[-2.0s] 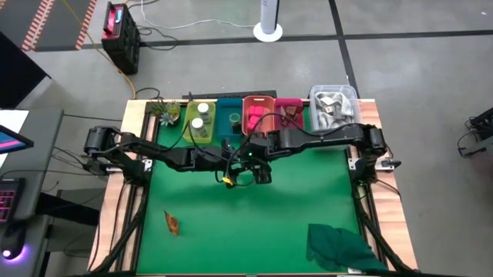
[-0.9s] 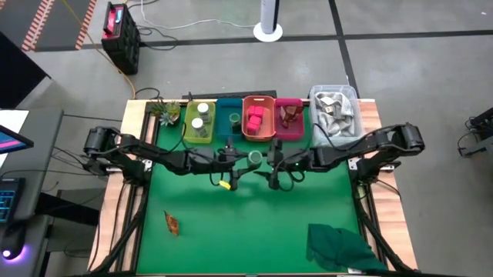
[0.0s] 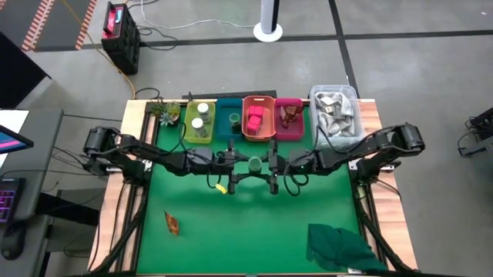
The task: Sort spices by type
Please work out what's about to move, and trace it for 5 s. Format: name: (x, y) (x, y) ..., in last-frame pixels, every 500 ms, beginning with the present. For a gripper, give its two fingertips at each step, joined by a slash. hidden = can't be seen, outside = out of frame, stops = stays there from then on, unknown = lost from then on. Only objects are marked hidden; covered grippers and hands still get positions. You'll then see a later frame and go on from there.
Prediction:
green-lidded spice jar: (255, 165) (254, 162) (254, 162) (254, 161) (254, 159) (252, 156) (237, 134) (230, 127) (226, 126) stops
robot's left gripper: (256, 163)/(256, 174) (260, 155)/(261, 172) (258, 150)/(259, 168) (260, 150)/(261, 168) (260, 152)/(261, 163) (258, 150)/(259, 162) (243, 125)/(247, 135) (223, 114)/(229, 120) (224, 115)/(230, 121) (222, 111)/(232, 121) (209, 161)/(209, 176)
robot's right gripper: (249, 172)/(250, 161) (250, 171)/(250, 160) (250, 170)/(251, 159) (250, 170)/(251, 159) (249, 170)/(251, 158) (250, 170)/(252, 152) (259, 173)/(262, 155) (260, 177)/(263, 158) stops

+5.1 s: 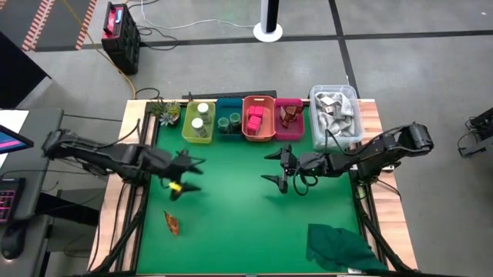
orange spice packet: (172, 223) (172, 223) (171, 221) (170, 219) hidden hidden hidden (165, 215) hidden (211, 198) (222, 203)
robot's left gripper: (204, 173)/(202, 188) (184, 200)/(180, 213) (174, 219)/(171, 229) (171, 209)/(172, 219) (163, 205)/(171, 210) (171, 207)/(178, 212) (172, 207)/(178, 212) (173, 207)/(173, 208) (193, 200)/(193, 200) (215, 202)/(215, 202) (224, 205)/(224, 205)
robot's right gripper: (261, 176)/(264, 158) (262, 174)/(265, 157) (263, 174)/(266, 157) (262, 171)/(267, 154) (262, 173)/(266, 156) (262, 173)/(266, 156) (262, 173)/(266, 155) (262, 174)/(265, 157) (263, 184)/(263, 164) (251, 194)/(249, 175) (236, 204)/(231, 189)

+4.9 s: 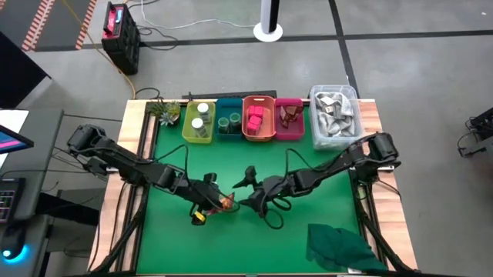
orange spice packet: (222, 204) (223, 200) (227, 192) (244, 170) hidden hidden (288, 119) stops
robot's left gripper: (222, 206)/(222, 206) (227, 202)/(227, 202) (229, 186)/(229, 193) (221, 171)/(223, 183) (219, 175)/(221, 186) (219, 175)/(221, 186) (220, 173)/(222, 184) (218, 172)/(221, 182) (211, 155)/(215, 166) (215, 146)/(217, 156) (204, 138)/(208, 147)
robot's right gripper: (238, 202)/(233, 186) (234, 198)/(231, 190) (234, 189)/(234, 189) (251, 169)/(251, 169) (278, 139)/(278, 139) (289, 122)/(289, 121) (296, 122)/(296, 121) (291, 128)/(292, 125) (279, 124)/(282, 115) (266, 120)/(268, 111) (277, 137)/(278, 129)

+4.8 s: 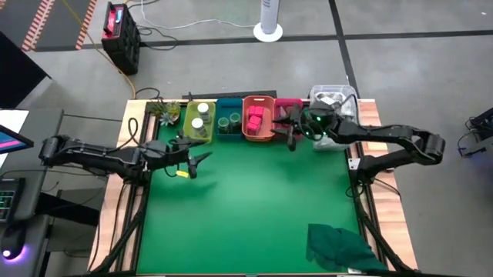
robot's left gripper: (209, 142)/(212, 152) (205, 140)/(209, 150) (202, 136)/(206, 146) (203, 141)/(206, 151) (195, 142)/(196, 153) (196, 145)/(197, 155) (192, 145)/(194, 154) (193, 150)/(194, 159) (192, 148)/(193, 158) (191, 143)/(193, 152) (191, 144)/(193, 153)
robot's right gripper: (269, 130)/(271, 121) (290, 135)/(292, 127) (300, 139)/(301, 130) (299, 142)/(301, 133) (307, 137)/(309, 128) (312, 140)/(314, 131) (315, 140)/(317, 131) (316, 139)/(318, 130) (312, 144)/(314, 136) stops

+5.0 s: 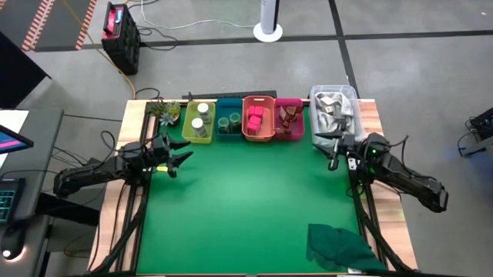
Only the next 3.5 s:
robot's right gripper: (312, 143)/(315, 134) (314, 163)/(312, 154) (315, 179)/(311, 170) stops

